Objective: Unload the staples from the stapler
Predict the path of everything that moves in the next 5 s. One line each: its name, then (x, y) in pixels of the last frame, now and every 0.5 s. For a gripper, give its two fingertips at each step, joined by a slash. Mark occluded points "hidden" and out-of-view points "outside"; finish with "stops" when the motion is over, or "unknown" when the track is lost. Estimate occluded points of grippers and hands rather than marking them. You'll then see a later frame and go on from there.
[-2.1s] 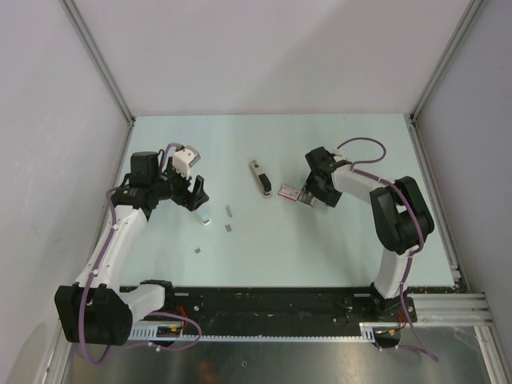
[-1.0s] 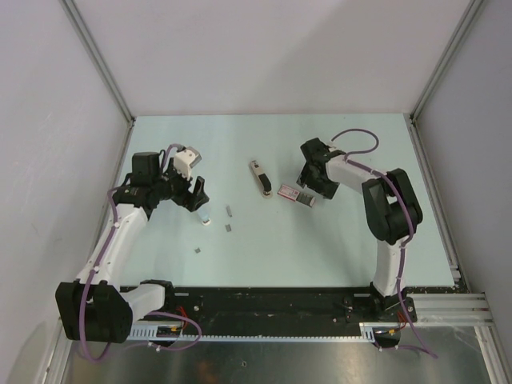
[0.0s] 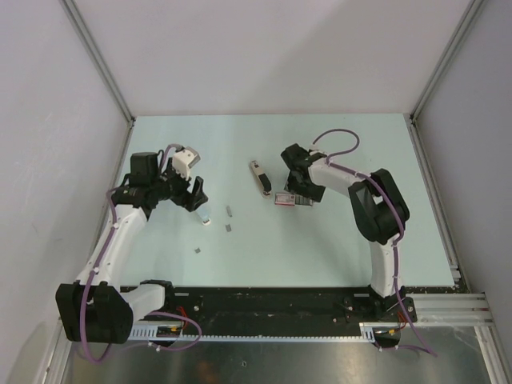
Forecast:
red and white staple box: (294, 200) (286, 212) (279, 230) (277, 243) (278, 246) (278, 246) (278, 246) (277, 245) stops
robot's left gripper: (190, 185)/(207, 198) (189, 186)/(206, 199) (190, 186)/(206, 199) (191, 187)/(207, 199) (192, 188)/(208, 200) (192, 188)/(208, 201) (192, 188)/(208, 201) (192, 188)/(208, 201) (192, 188)/(208, 201) (192, 189)/(209, 202) (198, 197)/(213, 209)
robot's right gripper: (294, 194)/(314, 200) (287, 205)/(306, 210) (280, 225)/(299, 229) (279, 235)/(299, 241) (297, 224)/(312, 230) (307, 241)/(317, 244) (302, 247)/(312, 250) (300, 252)/(311, 254) (308, 247)/(318, 250) (300, 250)/(310, 252) (299, 250)/(311, 252)

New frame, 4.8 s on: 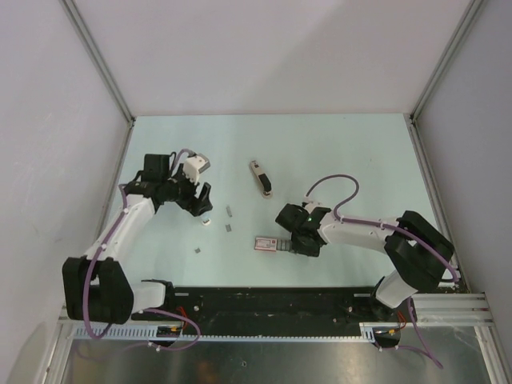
robot's left gripper: (197, 194)/(212, 207) (212, 194)/(224, 207) (213, 198)/(223, 209) (219, 199)/(229, 211) (230, 201)/(238, 214) (235, 197)/(237, 217) (243, 199)/(238, 219) (246, 202)/(240, 219) (244, 212)/(242, 217) (244, 213)/(243, 215) (263, 185)/(263, 186)
robot's right gripper: (297, 252)/(307, 254) (305, 227)/(318, 231) (305, 218)/(318, 222) (301, 216)/(314, 220) (301, 214)/(313, 218) (304, 213)/(316, 216) (310, 207)/(322, 211) (311, 206)/(323, 210) (312, 206)/(322, 209) (312, 205)/(321, 209) (305, 194)/(314, 197)

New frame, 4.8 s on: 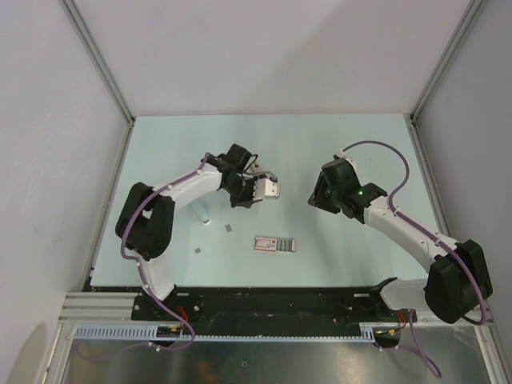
robot's left gripper: (251, 205)/(251, 207) (278, 159)/(278, 160) (285, 156)/(285, 156) (283, 155)/(283, 155) (283, 156)/(282, 156) (276, 154)/(275, 157) (231, 148)/(249, 158) (218, 175)/(237, 189) stops
robot's right gripper: (310, 201)/(319, 204) (292, 180)/(302, 181) (286, 164)/(293, 163) (282, 165)/(287, 164) (278, 165)/(279, 165) (282, 170)/(282, 170) (281, 224)/(281, 224) (277, 246)/(278, 246) (281, 247)/(281, 247) stops

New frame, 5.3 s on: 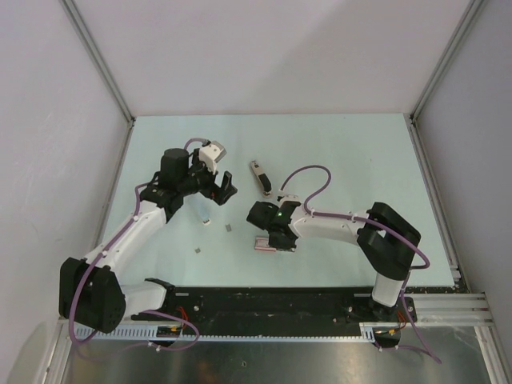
robot's right gripper: (282, 246)/(282, 246) (283, 245)/(283, 245) (282, 246)/(282, 246) (281, 246)/(283, 246) (276, 244)/(280, 245) (276, 242)/(280, 243) (280, 235)/(280, 235) (281, 233)/(281, 233) (282, 234)/(282, 234) (281, 238)/(281, 238) (281, 238)/(281, 238)

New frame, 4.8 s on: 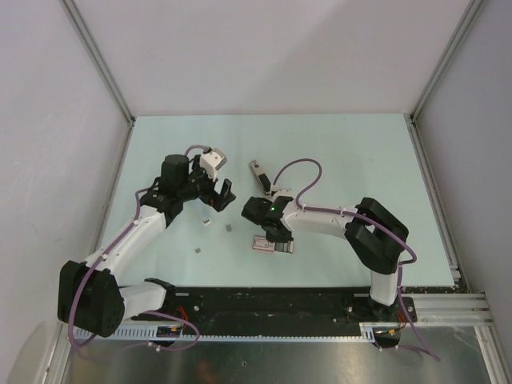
robot's left gripper: (216, 180)/(235, 196) (215, 179)/(234, 196) (214, 179)/(232, 196) (219, 192)/(232, 207) (226, 204)/(238, 225) (223, 204)/(225, 229) (227, 204)/(224, 229) (234, 206)/(230, 231) (238, 201)/(236, 226) (238, 200)/(236, 225) (233, 207)/(228, 232)
robot's right gripper: (281, 239)/(282, 239) (279, 239)/(279, 239) (276, 223)/(279, 223) (278, 217)/(280, 217) (277, 207)/(286, 207) (286, 208)/(295, 209) (291, 204)/(300, 205) stops

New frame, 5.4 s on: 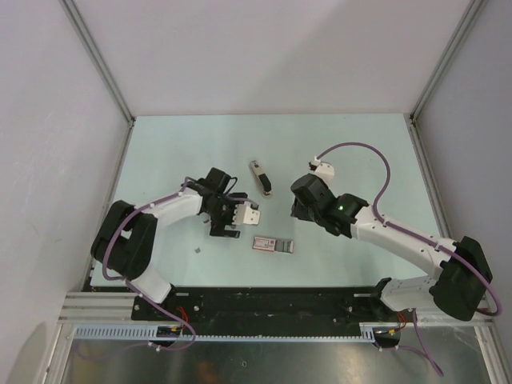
robot's left gripper: (234, 210)/(229, 235) (240, 207)/(235, 230) (240, 207)/(237, 225) (239, 205)/(236, 227) (236, 211)/(232, 232) (236, 216)/(233, 229) (236, 221)/(235, 224) (235, 222)/(235, 222) (263, 172)/(263, 172) (289, 157)/(289, 157) (285, 116)/(285, 116)
robot's right gripper: (294, 207)/(303, 209) (294, 207)/(303, 209) (294, 207)/(302, 209) (294, 207)/(301, 208) (294, 209)/(302, 210) (295, 209)/(302, 211) (295, 209)/(302, 210) (295, 207)/(305, 209) (295, 194)/(308, 196) (279, 180)/(293, 179) (282, 178)/(295, 176)

